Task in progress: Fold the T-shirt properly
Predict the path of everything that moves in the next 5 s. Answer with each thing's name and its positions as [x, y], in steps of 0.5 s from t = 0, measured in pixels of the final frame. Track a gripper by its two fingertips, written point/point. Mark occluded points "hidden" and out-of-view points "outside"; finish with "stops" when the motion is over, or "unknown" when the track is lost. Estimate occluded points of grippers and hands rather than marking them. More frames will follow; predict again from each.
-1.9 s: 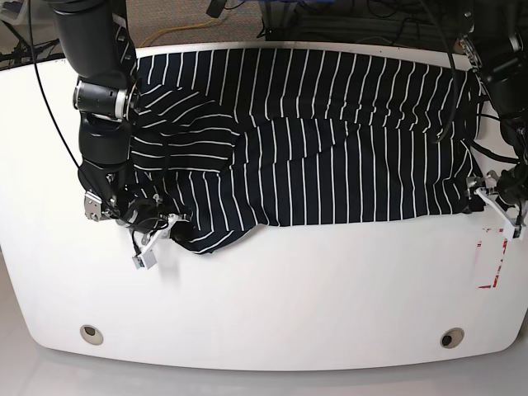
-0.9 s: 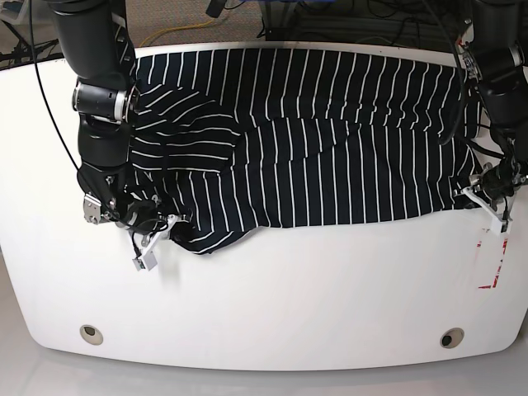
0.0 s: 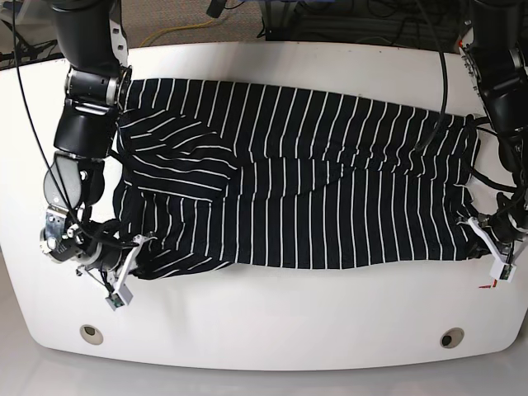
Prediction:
navy white-striped T-shirt: [290, 180] [275, 166] [275, 140] [273, 138] [272, 135] stops
robot's left gripper: [471, 261]/[470, 261] [467, 234]/[466, 234] [469, 195]/[469, 195] [466, 175]/[465, 175] [481, 185]/[457, 172] [469, 204]/[444, 192] [445, 173]/[421, 159] [446, 172]/[423, 158] [446, 171]/[422, 157] [446, 170]/[422, 156] [445, 167]/[422, 153]
robot's right gripper: [145, 270]/[142, 271] [109, 232]/[106, 233] [112, 161]/[109, 162] [145, 116]/[129, 121] [120, 119]/[94, 125] [138, 160]/[117, 161] [148, 197]/[127, 195] [162, 189]/[141, 187] [181, 187]/[168, 186] [186, 196]/[185, 196] [172, 180]/[171, 180]

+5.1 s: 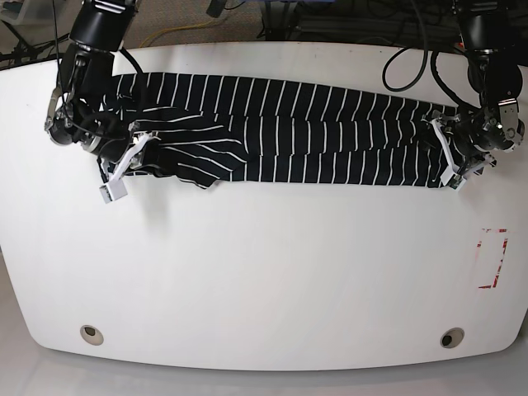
navy white-striped T-shirt: [272, 133] [273, 132] [274, 132] [275, 131] [275, 133] [275, 133] [276, 133] [279, 134] [279, 134] [279, 137] [243, 144]
robot's left gripper: [445, 167]/[422, 153] [446, 167]/[423, 153] [438, 176]/[415, 166] [468, 186]/[443, 180] [468, 160]/[445, 160] [472, 155]/[447, 154] [490, 152]/[465, 151] [481, 151]/[459, 153] [445, 152]/[433, 152] [430, 167]/[428, 166] [348, 187]/[346, 185]
robot's right gripper: [171, 176]/[170, 176] [154, 134]/[152, 134] [154, 133]/[129, 140] [177, 126]/[151, 130] [176, 133]/[151, 135] [176, 133]/[152, 135] [178, 133]/[154, 135] [180, 133]/[156, 135] [181, 133]/[157, 135] [181, 134]/[157, 136] [186, 134]/[162, 136]

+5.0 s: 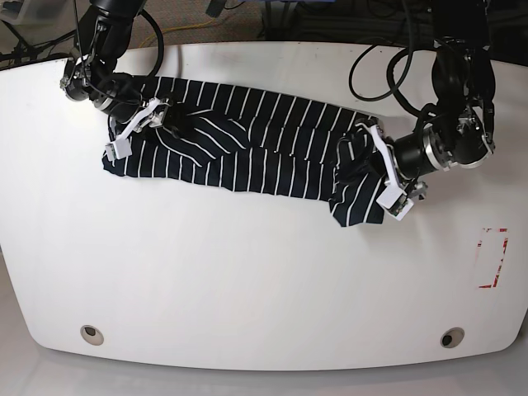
navy white-striped T-shirt: [243, 144] [233, 140] [233, 140] [233, 140] [233, 140] [233, 140] [233, 140] [233, 140] [235, 140] [230, 142] [221, 144]
robot's left gripper: [348, 187]/[346, 185] [307, 176]/[304, 173] [273, 184]/[251, 154] [319, 205]/[293, 177] [310, 177]/[297, 160] [238, 185]/[227, 165] [261, 210]/[248, 190] [348, 184]/[333, 168] [369, 170]/[353, 159] [369, 172]/[353, 161] [367, 167]/[351, 156]
robot's right gripper: [186, 134]/[162, 136] [189, 135]/[165, 136] [189, 135]/[165, 136] [189, 135]/[165, 136] [189, 135]/[165, 136] [189, 135]/[166, 136] [189, 139]/[165, 140] [146, 161]/[126, 160] [111, 146]/[94, 139] [160, 144]/[144, 138] [165, 143]/[163, 143]

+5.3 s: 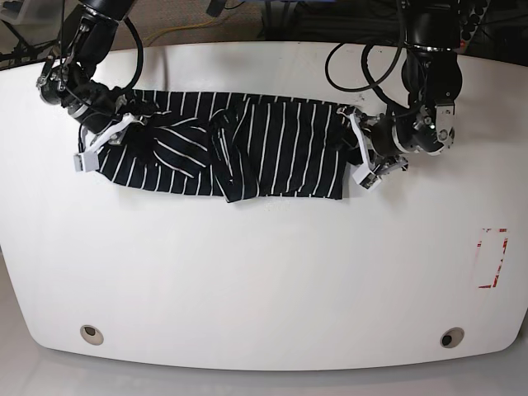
navy white-striped T-shirt: [216, 146] [231, 161] [262, 165] [279, 168] [278, 171] [278, 172] [279, 172] [280, 173] [281, 175] [282, 177] [306, 175]
robot's left gripper: [348, 164]/[333, 151] [336, 163]/[321, 151] [331, 162]/[315, 150] [330, 163]/[314, 152] [347, 181]/[330, 171] [428, 198]/[408, 190] [420, 212]/[400, 202] [315, 193]/[299, 175] [307, 163]/[292, 146] [335, 189]/[321, 174] [350, 234]/[335, 219]
robot's right gripper: [146, 158]/[144, 158] [175, 182]/[173, 183] [250, 184]/[247, 186] [305, 172]/[283, 186] [308, 178]/[286, 194] [303, 155]/[282, 172] [326, 130]/[308, 150] [249, 199]/[226, 214] [246, 226]/[232, 232] [224, 197]/[213, 203] [260, 153]/[249, 161]

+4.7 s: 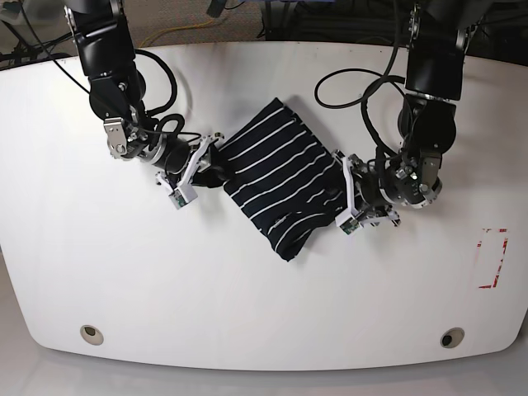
navy white-striped T-shirt: [282, 178] [323, 173] [328, 175] [374, 180] [419, 185] [476, 174] [521, 151] stops
robot's left gripper: [343, 211]/[329, 196] [359, 251]/[344, 235] [373, 243]/[337, 228] [340, 185]/[304, 174] [390, 194]/[356, 182] [501, 178]/[472, 166] outside/[510, 155] [466, 225]/[433, 207] [411, 189]/[376, 177] [394, 98]/[357, 85] [392, 3]/outside
robot's right gripper: [232, 178]/[220, 184] [285, 152]/[274, 159] [266, 169]/[254, 178] [252, 171]/[240, 179] [253, 170]/[242, 179] [230, 177]/[218, 184] [231, 174]/[218, 182] [201, 185]/[186, 193] [155, 159]/[140, 162] [137, 87]/[122, 90] outside/[138, 0]

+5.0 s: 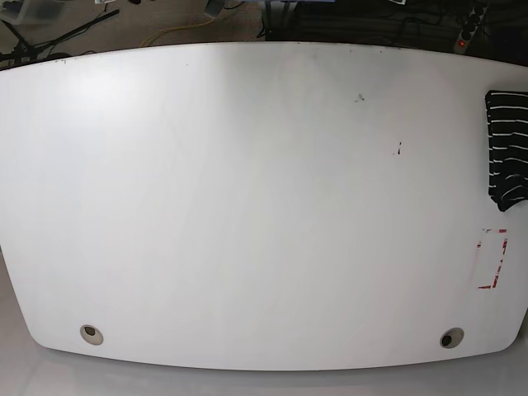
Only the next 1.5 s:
robot's left gripper: [392, 3]/outside outside outside [380, 15]/[354, 14]
robot's right gripper: outside/[138, 0] outside outside [189, 9]/[177, 9]

